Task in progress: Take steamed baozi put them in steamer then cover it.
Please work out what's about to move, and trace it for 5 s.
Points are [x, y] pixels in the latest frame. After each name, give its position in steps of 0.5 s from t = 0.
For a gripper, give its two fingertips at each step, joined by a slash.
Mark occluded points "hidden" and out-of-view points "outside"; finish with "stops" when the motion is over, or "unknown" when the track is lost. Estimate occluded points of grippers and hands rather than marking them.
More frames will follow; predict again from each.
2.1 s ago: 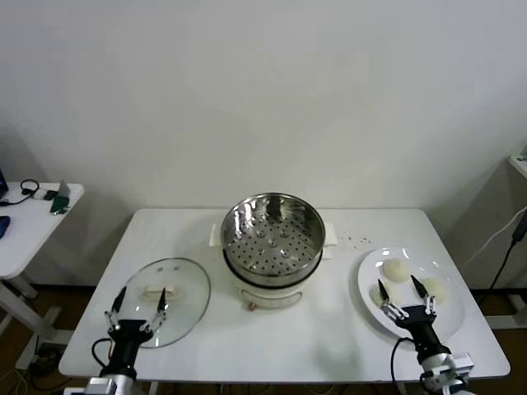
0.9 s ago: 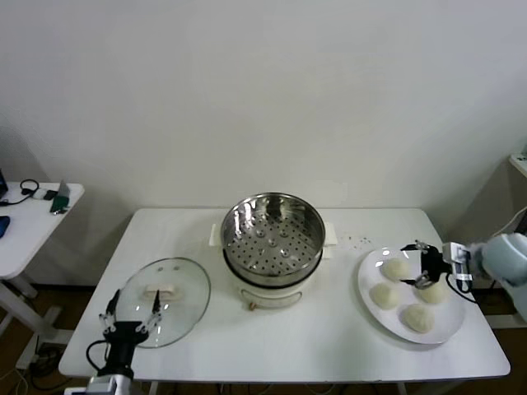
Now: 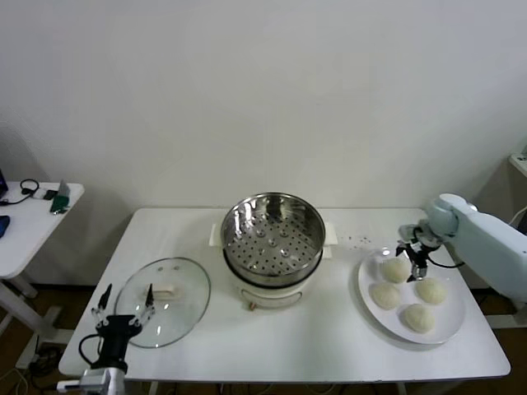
white baozi: [396, 269] [394, 270] [393, 268] [383, 238] [346, 197] [300, 195] [275, 211] [274, 219] [273, 223] stops
robot's left gripper: [111, 284]/[150, 284] [108, 286]/[148, 285] [107, 287]/[147, 287] [106, 290]/[146, 290] [107, 291]/[147, 289] [101, 290]/[142, 289] [98, 291]/[139, 290] [99, 292]/[139, 292] [99, 292]/[140, 292] [104, 290]/[145, 290] [111, 288]/[152, 289]
robot's right gripper: [394, 257]/[405, 283] [392, 258]/[403, 282] [391, 257]/[401, 278] [374, 219]/[388, 239] [322, 176]/[344, 192] [272, 194]/[298, 201] [262, 219]/[287, 222] [261, 222]/[286, 223] [261, 219]/[289, 222] [276, 197]/[305, 209] [356, 209]/[375, 235]

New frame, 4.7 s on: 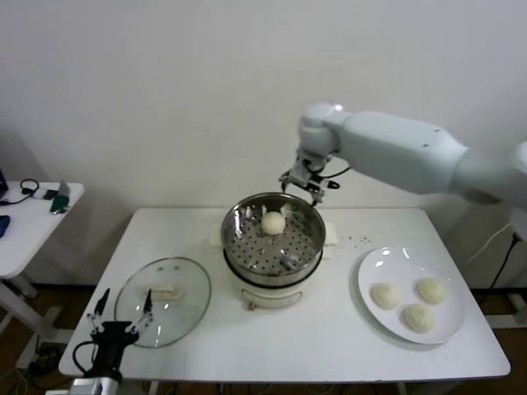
white baozi: [385, 295] [385, 295] [385, 295] [385, 294] [385, 292] [383, 269] [353, 216] [303, 203] [268, 224] [253, 241] [253, 245]
robot's left gripper: [108, 289]/[149, 289] [112, 289]/[152, 290] [110, 295]/[151, 295] [109, 298]/[150, 298] [109, 299]/[149, 299] [110, 297]/[151, 298] [117, 297]/[157, 298] [117, 299]/[157, 300] [115, 298]/[155, 299] stops
robot's right gripper: [302, 190]/[327, 209] [381, 233]/[398, 261] [391, 275]/[401, 305] [383, 281]/[391, 310] [383, 284]/[389, 308] [382, 253]/[386, 277] [349, 193]/[352, 217] [294, 193]/[297, 217] [260, 222]/[264, 246] [252, 233]/[257, 258] [258, 227]/[264, 253]

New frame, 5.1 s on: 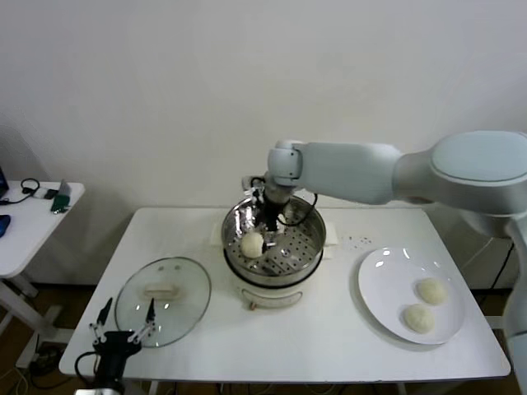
white baozi: [419, 318] [419, 318] [419, 318] [419, 318] [419, 318] [418, 317] [414, 304] [394, 252] [347, 221] [302, 228] [285, 252]
robot's left gripper: [111, 299]/[152, 298] [109, 298]/[150, 297] [109, 301]/[149, 300] [107, 305]/[148, 303] [109, 307]/[150, 305] [108, 308]/[149, 305] [109, 308]/[150, 305] [110, 307]/[151, 304] [108, 309]/[149, 306] [103, 312]/[144, 308] [102, 316]/[143, 313]
robot's right gripper: [264, 223]/[271, 249] [329, 216]/[339, 244] [388, 254]/[402, 285] [416, 292]/[431, 324] [416, 301]/[430, 332] [410, 303]/[424, 333] [405, 294]/[419, 320] [382, 238]/[401, 260] [329, 213]/[355, 228] [282, 230]/[311, 235] [271, 256]/[300, 257]

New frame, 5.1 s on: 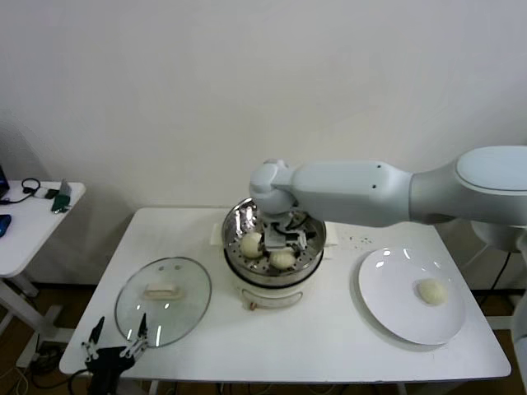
white baozi: [431, 290] [431, 290] [431, 290] [431, 290] [431, 290] [431, 290] [431, 290] [429, 291] [425, 284] [402, 253] [346, 217]
robot's left gripper: [103, 317]/[143, 313] [102, 318]/[142, 314] [102, 316]/[143, 312] [107, 309]/[148, 306] [112, 307]/[153, 306] [109, 310]/[151, 309] [108, 311]/[150, 310] [108, 311]/[149, 311] [108, 312]/[150, 311] [117, 307]/[158, 307] [133, 300]/[172, 302]
robot's right gripper: [270, 259]/[298, 260] [268, 264]/[300, 263] [271, 247]/[304, 248] [321, 216]/[349, 236] [402, 239]/[419, 267] [426, 265]/[439, 294] [431, 275]/[444, 303] [428, 279]/[440, 304] [428, 278]/[437, 300] [400, 236]/[406, 258] [342, 195]/[347, 217]

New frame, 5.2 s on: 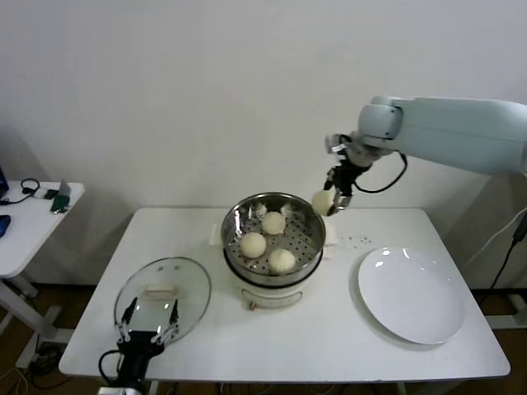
white baozi: [324, 202] [298, 220] [297, 232] [299, 235] stops
robot's left gripper: [136, 298]/[175, 300] [135, 299]/[174, 301] [132, 299]/[171, 301] [133, 299]/[172, 301] [133, 298]/[172, 300] [132, 296]/[171, 299] [126, 288]/[167, 291] [121, 281]/[163, 284] [110, 276]/[151, 284] [132, 280]/[155, 299] [155, 283]/[165, 302]
robot's right gripper: [323, 194]/[327, 217] [297, 212]/[303, 234] [298, 224]/[303, 245] [302, 225]/[308, 246] [302, 218]/[308, 243] [303, 202]/[308, 230] [306, 184]/[302, 214] [330, 169]/[312, 196] [363, 183]/[335, 202] [404, 234]/[373, 243] [426, 262]/[393, 267]

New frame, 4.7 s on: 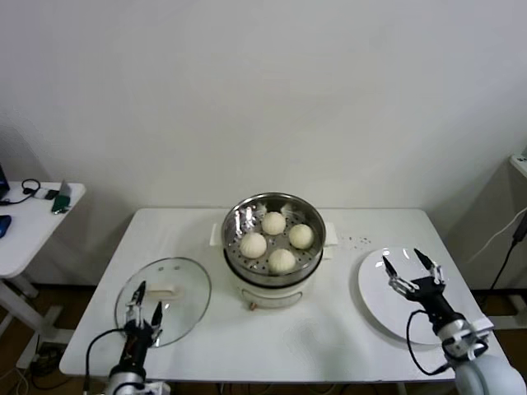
glass lid with cream handle: [162, 302] [162, 302] [162, 302] [162, 302] [160, 300] [144, 294] [138, 276] [137, 250] [194, 235] [243, 227] [269, 230]
robot's left gripper: [145, 282]/[162, 302] [158, 280]/[165, 299] [155, 268]/[161, 287] [158, 264]/[163, 280] [162, 270]/[164, 275] [155, 268]/[155, 270] [122, 248]/[123, 250] [133, 216]/[134, 219] [192, 195]/[193, 198] [245, 192]/[245, 195] [270, 196]/[270, 199]
robot's right gripper: [416, 249]/[384, 256] [433, 266]/[399, 271] [444, 275]/[409, 278] [443, 281]/[409, 284] [441, 284]/[407, 288] [441, 284]/[407, 287] [436, 278]/[403, 284] [420, 271]/[389, 278] [417, 270]/[386, 276] [421, 274]/[390, 280] [424, 279]/[392, 285]

